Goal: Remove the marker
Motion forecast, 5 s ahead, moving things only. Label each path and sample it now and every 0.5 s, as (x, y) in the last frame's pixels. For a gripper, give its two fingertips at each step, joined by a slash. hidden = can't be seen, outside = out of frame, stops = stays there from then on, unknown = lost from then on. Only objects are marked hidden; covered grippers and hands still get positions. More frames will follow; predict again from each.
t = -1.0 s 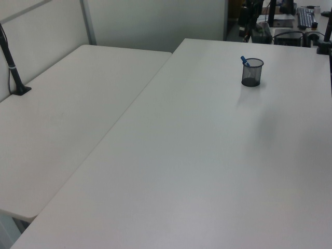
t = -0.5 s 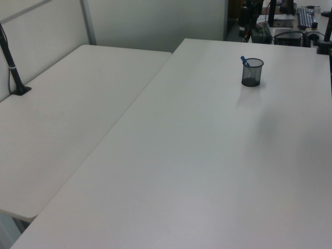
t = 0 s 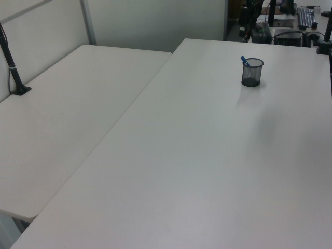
blue and white marker: (250, 70) (250, 70) (250, 70) (250, 70) (250, 70) (250, 70) (249, 67) (255, 46) (258, 52) (248, 84) (242, 101)
gripper: (251, 29)/(242, 37) (255, 24)/(250, 33) (261, 24)/(258, 35) (254, 39)/(250, 50) (249, 49)/(245, 60) (244, 58)/(241, 64) (241, 59)/(240, 61) (246, 34)/(245, 36) (248, 39)/(247, 40) (237, 76)/(236, 78) (230, 93)/(229, 95)

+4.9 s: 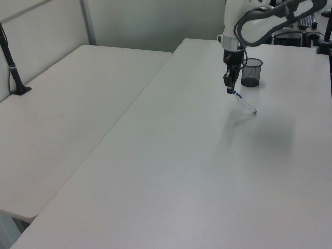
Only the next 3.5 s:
blue and white marker: (243, 101) (238, 104) (236, 110) (236, 112) (238, 109) stops
gripper: (231, 92)/(230, 94) (224, 99)/(223, 101) (224, 101)/(221, 107) (225, 81)/(217, 92) (240, 46)/(230, 56) (253, 36)/(242, 46) (257, 30)/(246, 38) (255, 26)/(246, 34)

